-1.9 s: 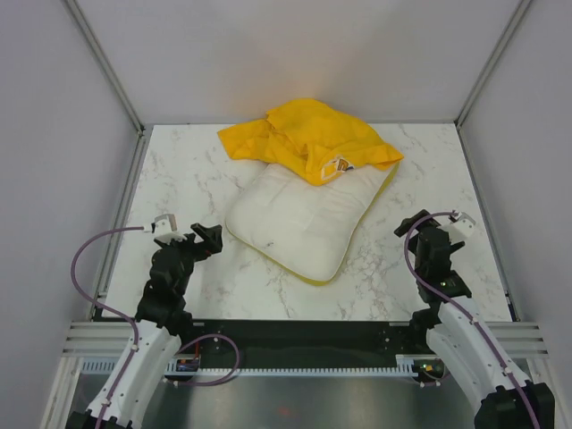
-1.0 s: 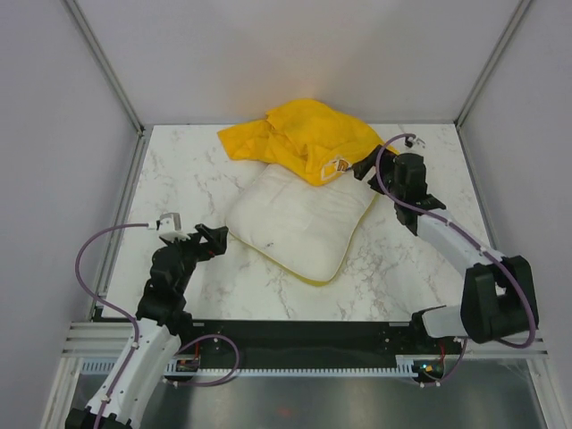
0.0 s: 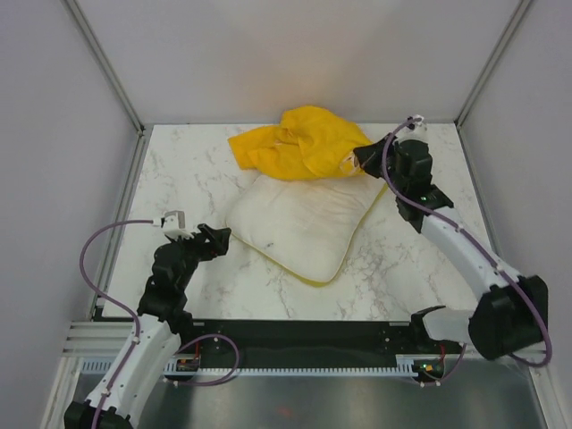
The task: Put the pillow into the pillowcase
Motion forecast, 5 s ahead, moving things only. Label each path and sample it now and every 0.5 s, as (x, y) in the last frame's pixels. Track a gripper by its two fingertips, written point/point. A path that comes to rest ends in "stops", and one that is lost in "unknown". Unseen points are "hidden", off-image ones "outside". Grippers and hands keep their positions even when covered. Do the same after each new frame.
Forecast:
white pillow: (308, 212) (309, 216) (318, 222) (295, 214) (228, 222) stops
yellow pillowcase: (308, 147) (336, 167) (354, 176) (349, 176) (348, 209) (345, 229) (344, 234) (345, 234) (347, 237) stops
robot's left gripper: (207, 233)/(228, 229) (221, 232)/(243, 231) (239, 232)/(261, 228) (214, 210)/(214, 210) (145, 223)/(149, 215) (169, 186)/(187, 163) (230, 209)/(252, 198) (258, 207)/(258, 207) (270, 245)/(270, 245) (267, 289)/(267, 289) (263, 293)/(263, 293)
robot's right gripper: (357, 151)/(357, 151) (420, 188)/(420, 188) (447, 187)/(447, 187) (450, 184)/(450, 184) (456, 186)/(456, 186) (396, 164)/(423, 179) (322, 185)/(346, 185) (321, 187)/(339, 186) (291, 165)/(316, 159) (272, 179)/(295, 168) (266, 179)/(288, 167)

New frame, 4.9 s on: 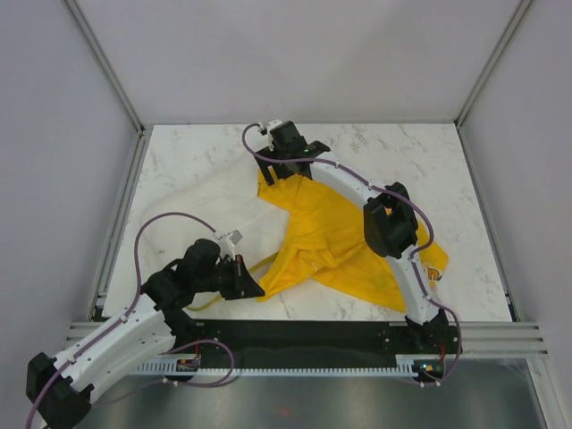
yellow pillowcase: (347, 240) (347, 240) (348, 240) (333, 222) (324, 208) (337, 222) (346, 234) (350, 235) (354, 236) stops
robot's left gripper: (263, 292)/(263, 292) (262, 294)/(262, 294) (262, 292)/(262, 292) (248, 244)/(248, 244) (138, 212)/(138, 212) (195, 189)/(195, 189) (231, 151)/(231, 151) (243, 138)/(266, 128) (177, 182)/(203, 164) (161, 242)/(181, 218) (170, 239)/(177, 228)
robot's right gripper: (268, 180)/(289, 167) (255, 177)/(277, 164) (271, 163)/(271, 163) (417, 70)/(417, 70) outside (540, 117)/(540, 117) (498, 143)/(498, 143) (460, 107)/(481, 130) (325, 160)/(351, 163) (258, 211)/(284, 202) (267, 209)/(267, 208)

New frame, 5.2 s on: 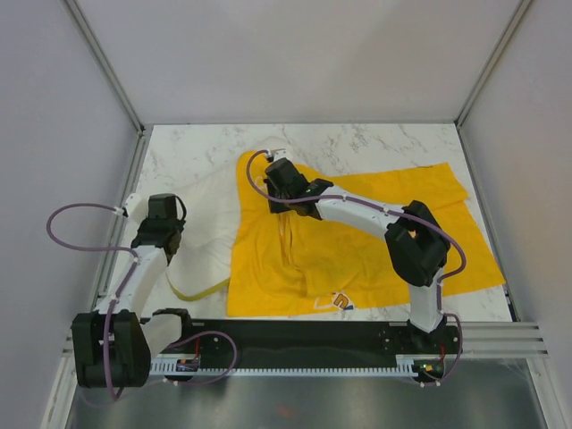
white pillow: (224, 218) (185, 192) (165, 173) (144, 153) (138, 145) (150, 150) (163, 152) (179, 153) (202, 158) (214, 225) (214, 231)
yellow pillowcase: (356, 235) (344, 233) (338, 236) (331, 239) (329, 240) (335, 238) (357, 231) stops
robot's left gripper: (169, 226)/(169, 226) (129, 169)/(129, 169) (105, 122)/(105, 122) (101, 90)/(101, 90) (106, 79)/(106, 79) (102, 91)/(102, 91) (126, 89)/(126, 89) (155, 101)/(155, 101) (152, 88)/(152, 88) (142, 195)/(159, 165) (224, 185)/(253, 178)
robot's right gripper: (273, 203)/(273, 203) (298, 192)/(298, 192) (268, 200)/(268, 200) (286, 178)/(303, 178) (375, 186)/(389, 194) (421, 188)/(424, 193) (449, 177)/(453, 184) (402, 145)/(421, 157) (396, 158)/(414, 169) (358, 167)/(377, 173) (335, 185)/(356, 187)

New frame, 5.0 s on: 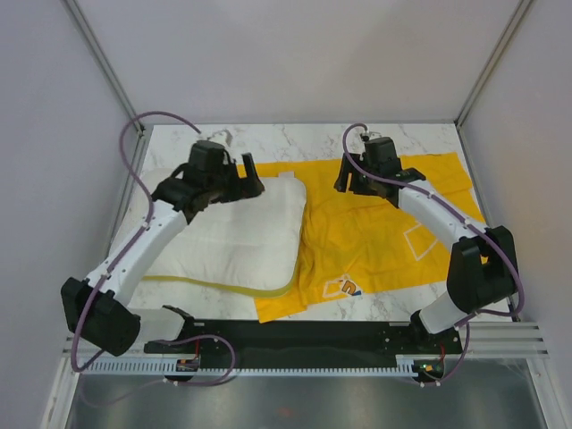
white pillow: (214, 231) (214, 231) (186, 224) (179, 224) (180, 216) (182, 210) (182, 209) (174, 207) (185, 211) (200, 218) (203, 225)
robot's left gripper: (233, 192)/(262, 187) (266, 228)/(294, 231) (252, 223)/(252, 223) (240, 219)/(240, 219) (238, 199)/(238, 199) (237, 197)/(237, 197) (237, 197)/(237, 197) (225, 198)/(225, 198) (236, 177)/(236, 177) (254, 214)/(254, 214) (263, 224)/(263, 224)
robot's right gripper: (336, 186)/(357, 188) (340, 194)/(361, 196) (317, 212)/(335, 211) (292, 227)/(306, 224) (290, 222)/(303, 219) (290, 207)/(297, 206) (297, 204)/(298, 204) (297, 196)/(297, 196) (298, 185)/(298, 185) (300, 183)/(300, 183) (297, 175)/(297, 175)

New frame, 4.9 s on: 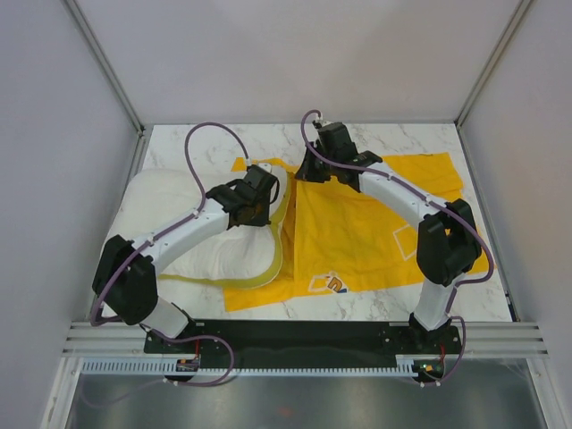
white pillow: (202, 225) (213, 226) (220, 219) (219, 219) (219, 219) (219, 219) (216, 219) (211, 218) stops
yellow pillowcase: (352, 227) (352, 227) (352, 225) (351, 225) (350, 225) (350, 225) (347, 225) (342, 225) stops
robot's left gripper: (262, 220)/(262, 220) (273, 220)/(273, 220) (284, 207)/(284, 207) (284, 211)/(285, 211) (270, 210)/(296, 215) (288, 238)/(291, 239) (274, 235)/(274, 235) (274, 237)/(274, 237) (273, 236)/(273, 236) stops
robot's right gripper: (297, 177)/(297, 177) (293, 178)/(293, 178) (296, 180)/(300, 180) (314, 228)/(326, 228) (320, 240)/(333, 239) (319, 242)/(333, 241) (308, 255)/(320, 254) (299, 241)/(308, 240) (295, 234)/(303, 234) (294, 233)/(295, 233) (305, 228)/(305, 228)

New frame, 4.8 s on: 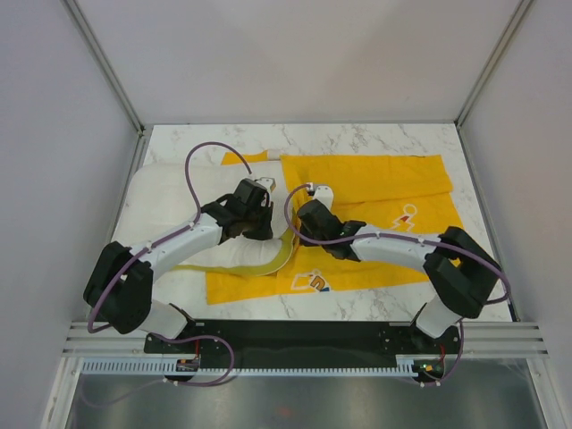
white pillow: (206, 217) (217, 214) (224, 214) (226, 217) (225, 218) (239, 218) (248, 219) (247, 220) (251, 215) (254, 212) (269, 208)
yellow pillowcase: (338, 224) (342, 220) (344, 219) (344, 223) (344, 225) (351, 225) (355, 224) (351, 222) (355, 216) (356, 213) (366, 222)
robot's left gripper: (270, 234)/(270, 234) (273, 225)/(273, 225) (291, 221)/(291, 221) (273, 217)/(295, 217) (238, 229)/(266, 226) (252, 236)/(252, 236) (276, 210)/(276, 210) (276, 228)/(276, 228) (282, 219)/(282, 219) (282, 219)/(282, 219) (292, 223)/(292, 223)
robot's right gripper: (302, 233)/(302, 233) (289, 220)/(289, 220) (294, 212)/(294, 212) (290, 216)/(290, 216) (295, 224)/(295, 224) (291, 234)/(291, 234) (275, 202)/(275, 202) (303, 236)/(314, 233) (317, 257)/(334, 251) (319, 260)/(319, 260) (287, 273)/(293, 269)

